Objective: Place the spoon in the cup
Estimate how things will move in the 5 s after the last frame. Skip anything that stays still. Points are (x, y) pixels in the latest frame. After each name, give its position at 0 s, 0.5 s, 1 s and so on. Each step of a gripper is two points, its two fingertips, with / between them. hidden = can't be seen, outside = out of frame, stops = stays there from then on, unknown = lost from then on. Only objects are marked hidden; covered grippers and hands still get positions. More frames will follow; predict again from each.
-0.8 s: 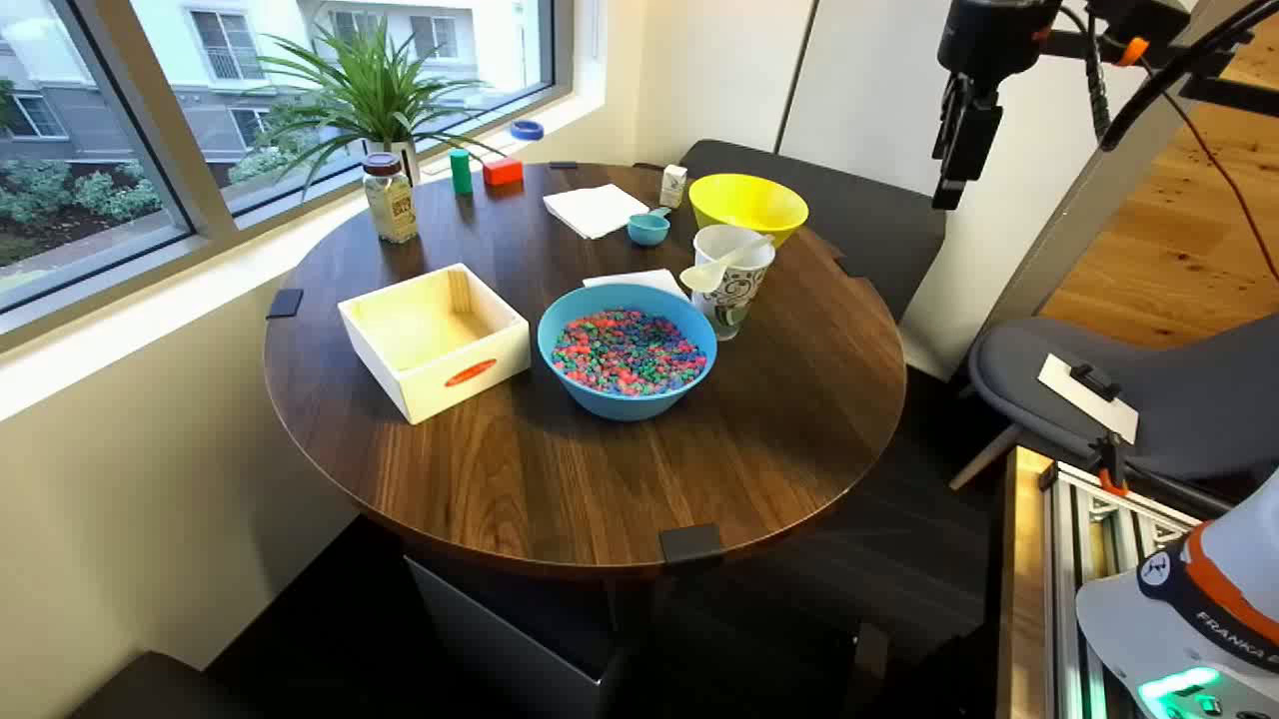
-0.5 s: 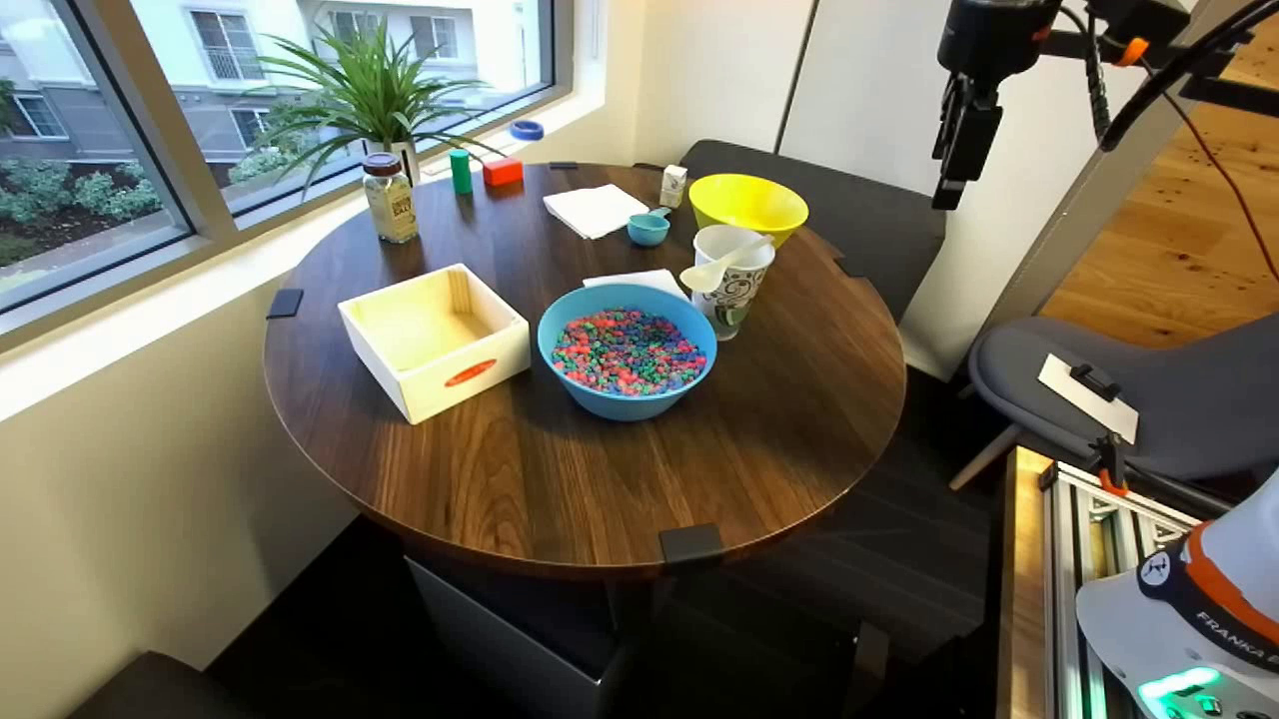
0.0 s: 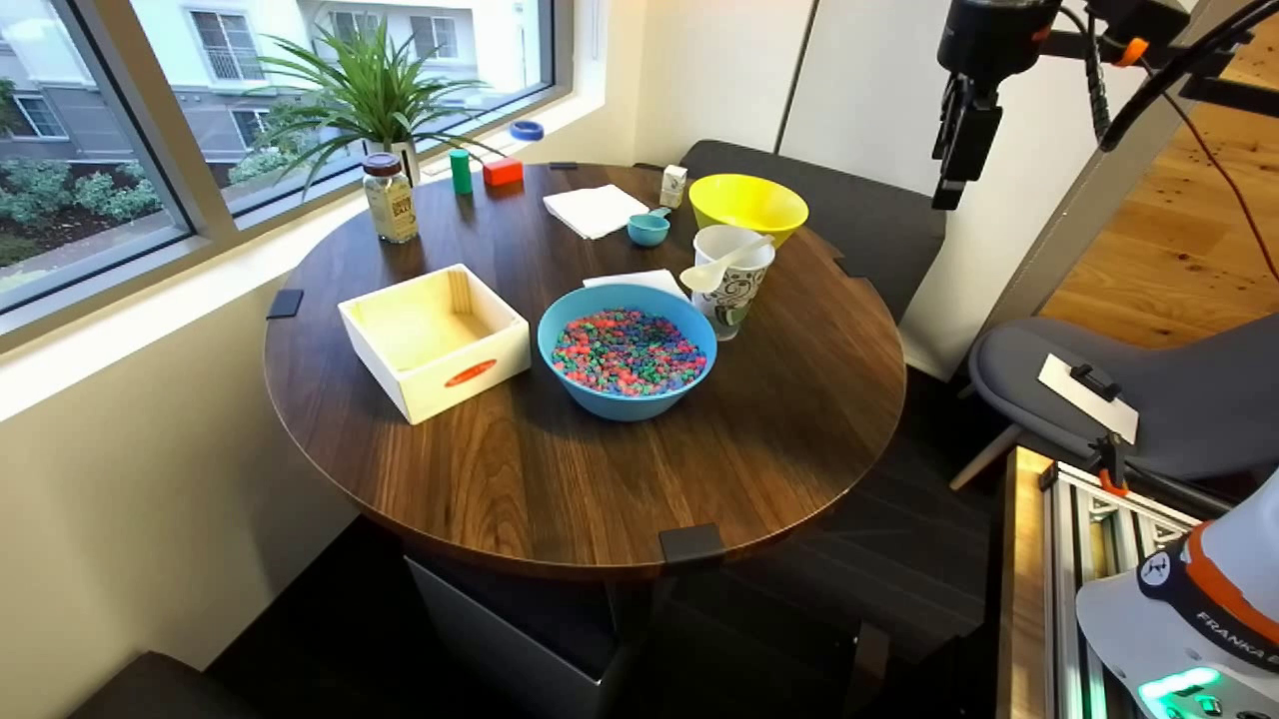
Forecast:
white plastic spoon: (721, 264) (721, 264) (721, 264) (721, 264) (721, 264) (721, 264) (721, 264) (724, 265) (726, 266) (729, 266) (742, 247)
gripper: (943, 157)/(944, 204) (884, 179)/(859, 212) (860, 196)/(803, 214) (837, 214)/(763, 218) (808, 227)/(733, 225) (785, 236)/(710, 231) (775, 239)/(699, 232) (766, 248)/(699, 241) (749, 253)/(712, 249) (735, 251)/(725, 249) (736, 232)/(725, 231)

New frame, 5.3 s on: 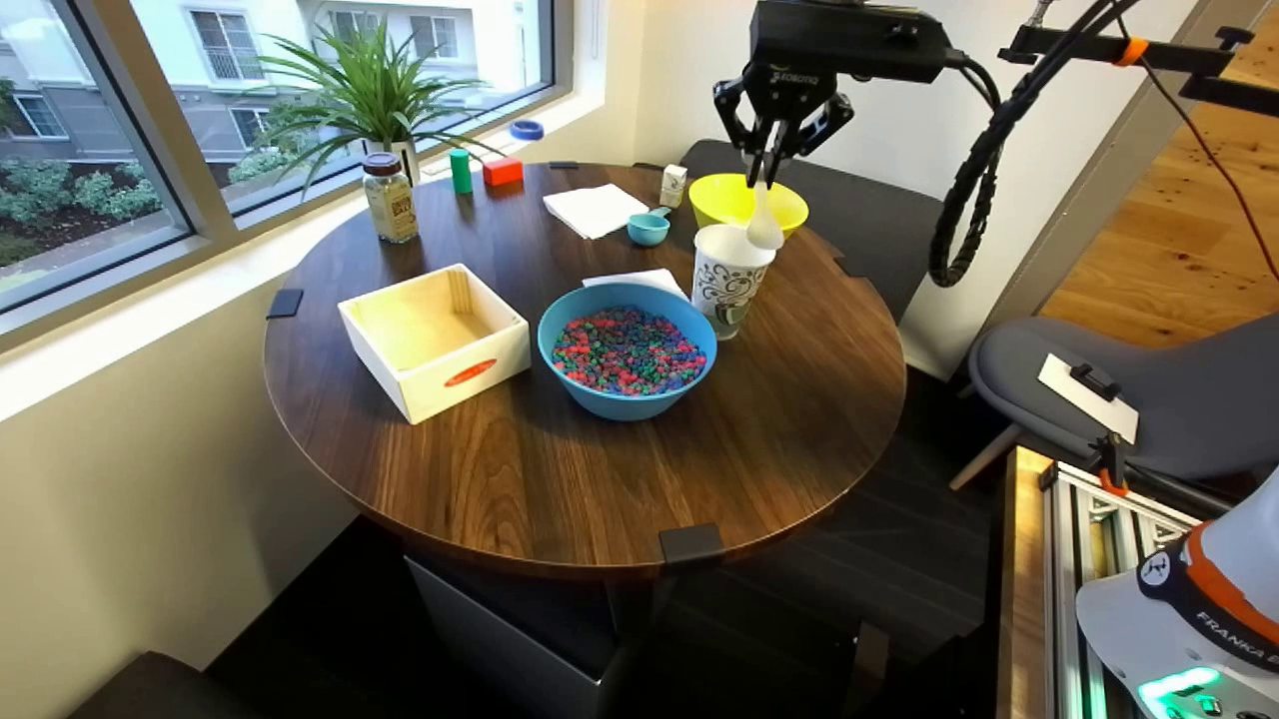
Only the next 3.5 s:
white plastic spoon: (763, 210) (776, 198) (760, 209) (739, 227) (721, 246) (714, 268) stops
gripper: (765, 183)/(753, 182) (778, 155)/(766, 155) (763, 162)/(752, 163) (743, 173)/(732, 174) (741, 186)/(703, 190) (760, 164)/(680, 169) (788, 141)/(704, 146) (825, 115)/(743, 113)

